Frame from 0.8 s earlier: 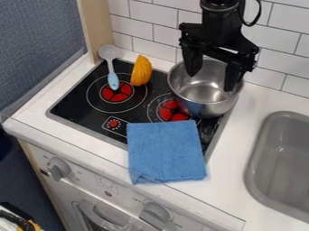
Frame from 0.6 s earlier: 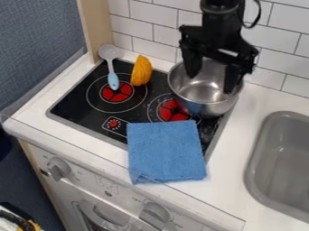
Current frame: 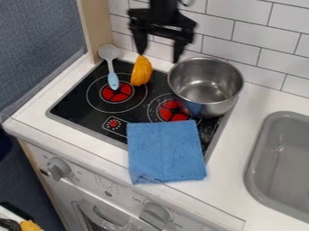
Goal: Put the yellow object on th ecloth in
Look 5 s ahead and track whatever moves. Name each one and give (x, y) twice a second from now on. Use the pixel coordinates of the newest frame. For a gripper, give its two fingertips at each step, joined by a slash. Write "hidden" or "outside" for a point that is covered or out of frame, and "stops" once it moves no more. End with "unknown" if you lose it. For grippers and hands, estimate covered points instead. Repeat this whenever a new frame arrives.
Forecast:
yellow toy croissant: (141, 71) (141, 71) (141, 71) (140, 71) (137, 71) (133, 51) (146, 66) (160, 101) (164, 131) (170, 141) (171, 143)
black robot gripper: (141, 54)/(175, 63) (112, 52)/(144, 56) (116, 60)/(147, 64) (120, 67)/(150, 72) (125, 73)/(148, 77) (123, 56)/(145, 59) (135, 73)/(159, 77) (149, 108)/(175, 114) (154, 136)/(179, 145) (151, 136)/(184, 150) (151, 119)/(188, 133)

